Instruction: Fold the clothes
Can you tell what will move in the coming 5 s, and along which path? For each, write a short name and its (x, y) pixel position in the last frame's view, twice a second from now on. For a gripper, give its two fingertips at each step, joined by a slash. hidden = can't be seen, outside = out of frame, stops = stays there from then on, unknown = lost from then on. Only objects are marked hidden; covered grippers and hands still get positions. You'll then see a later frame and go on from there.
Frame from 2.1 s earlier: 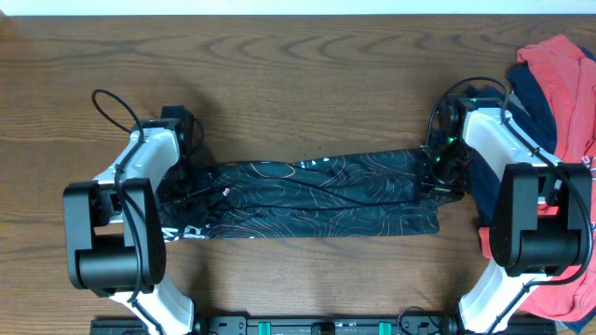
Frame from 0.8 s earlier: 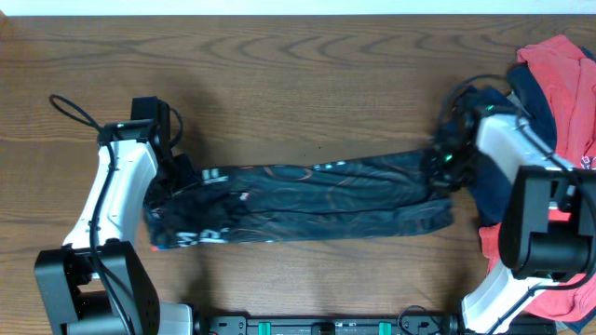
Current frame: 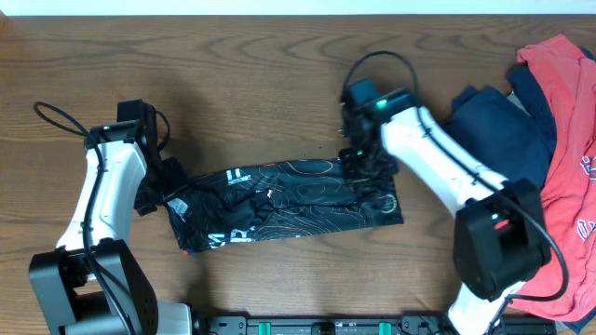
black printed shirt: (284, 203) (280, 203) (277, 202) (277, 200) (277, 200) (277, 200) (280, 200) (281, 200) (279, 200) (263, 201) (265, 201)
robot's left gripper: (157, 206)/(183, 194) (157, 207)/(183, 194) (157, 208)/(183, 195) (157, 208)/(183, 195) (157, 208)/(183, 195) (154, 211)/(186, 195) (161, 216)/(195, 202) (181, 218)/(205, 209) (180, 211)/(185, 207) (129, 186)/(137, 182) (151, 215)/(179, 199)
robot's right gripper: (353, 185)/(353, 185) (312, 186)/(316, 186) (309, 195)/(315, 193) (336, 195)/(349, 191) (327, 207)/(327, 207) (308, 233)/(316, 228) (347, 192)/(359, 188) (350, 190)/(363, 187) (357, 188)/(368, 186) (398, 179)/(410, 178) (399, 179)/(411, 179)

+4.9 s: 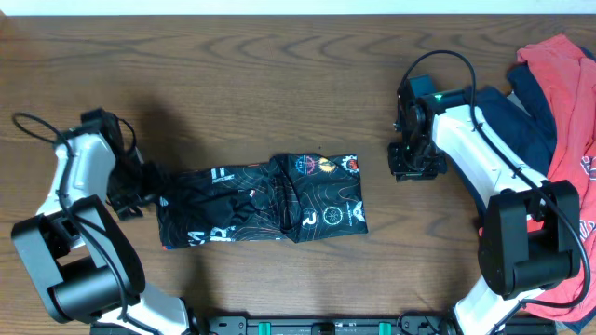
black printed shirt: (264, 201) (266, 201) (241, 200) (245, 198) (261, 201) stops
robot's left gripper: (144, 214)/(173, 198) (180, 206)/(182, 205) (139, 181)/(140, 180) (206, 189)/(208, 189) (258, 191)/(259, 190) (248, 198)/(249, 197) (263, 179)/(265, 178) (244, 171)/(267, 169) (210, 161)/(232, 154) (220, 173)/(240, 167) (209, 192)/(229, 187)
robot's right gripper: (399, 179)/(411, 178) (399, 179)/(411, 179) (399, 179)/(411, 179) (399, 180)/(412, 180) (399, 181)/(412, 181) (384, 182)/(397, 180) (377, 183)/(389, 182) (361, 180)/(373, 178) (300, 199)/(309, 193) (287, 220)/(296, 213) (304, 222)/(318, 215)

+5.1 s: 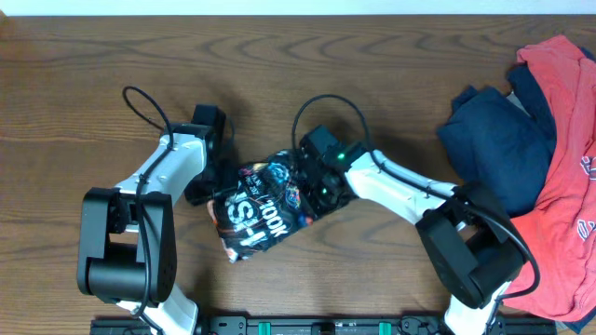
black printed shirt: (264, 203) (258, 205) (253, 207) (249, 206) (244, 204) (241, 204) (241, 206) (246, 211) (195, 150) (111, 139) (91, 140)
robot's left gripper: (205, 203)/(225, 196) (196, 206)/(218, 197) (221, 186)/(238, 183) (231, 194)/(232, 194) (212, 193)/(213, 193) (190, 172)/(221, 164) (219, 165)/(249, 163) (245, 179)/(246, 179) (164, 125)/(165, 125) (43, 162)/(57, 125) (121, 130)/(143, 100)
robot's right gripper: (307, 211)/(321, 205) (328, 195)/(344, 192) (295, 218)/(310, 214) (304, 213)/(304, 213) (308, 207)/(308, 207) (334, 200)/(336, 200) (344, 202)/(346, 201) (344, 202)/(346, 202) (351, 200)/(353, 199) (352, 200)/(354, 199) (346, 194)/(356, 193)

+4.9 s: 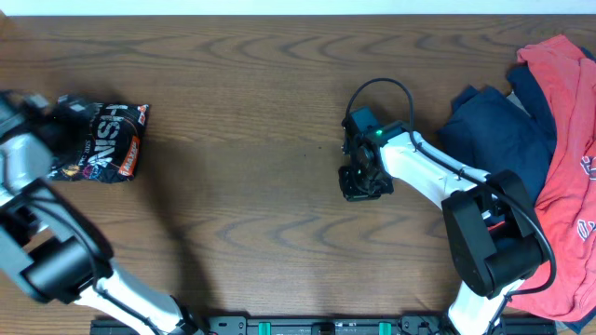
robot's left gripper: (89, 138)/(106, 104) (216, 174)/(255, 164) (209, 224)/(253, 216) (189, 207)/(237, 203) (163, 223)/(213, 224) (163, 223)/(213, 224) (163, 223)/(213, 224) (163, 223)/(213, 224) (163, 223)/(213, 224) (155, 235)/(205, 228) (151, 209)/(194, 195)
robot's right gripper: (350, 197)/(355, 197) (376, 185)/(394, 192) (405, 224)/(423, 230) (418, 194)/(464, 197) (445, 219)/(495, 217) (437, 243)/(486, 246) (425, 191)/(479, 180) (417, 192)/(469, 181) stops

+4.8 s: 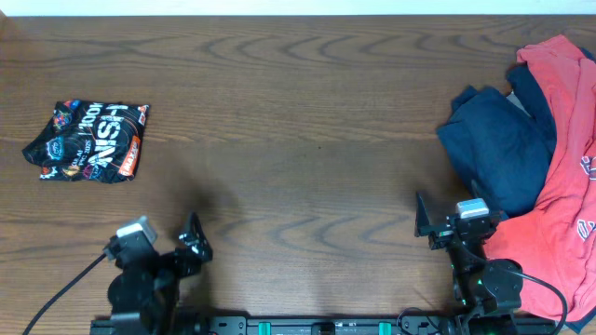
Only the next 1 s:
robot's left gripper: (149, 227)/(194, 211) (150, 195)/(194, 184) (155, 192)/(202, 186)

